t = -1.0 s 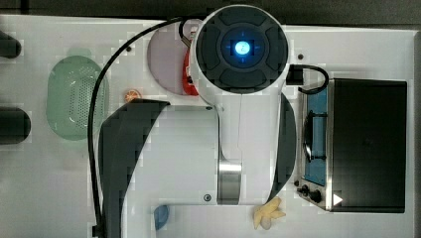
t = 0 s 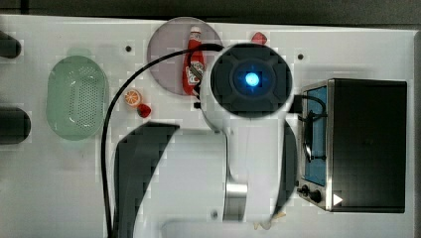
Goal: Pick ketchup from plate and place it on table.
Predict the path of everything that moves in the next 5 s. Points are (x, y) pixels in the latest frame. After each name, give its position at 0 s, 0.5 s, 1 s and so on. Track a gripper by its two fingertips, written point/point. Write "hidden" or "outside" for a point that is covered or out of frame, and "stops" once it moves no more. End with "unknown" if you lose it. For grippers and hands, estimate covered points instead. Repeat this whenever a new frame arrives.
gripper: (241, 131)/(210, 101) (221, 120)/(193, 101) (220, 95)/(189, 84) (222, 64)/(193, 61) (212, 67)/(185, 65) (208, 71)/(182, 69) (202, 64)/(184, 63) (202, 63)/(184, 62) (208, 59)/(188, 56) (231, 47)/(205, 42) (242, 106)/(217, 100)

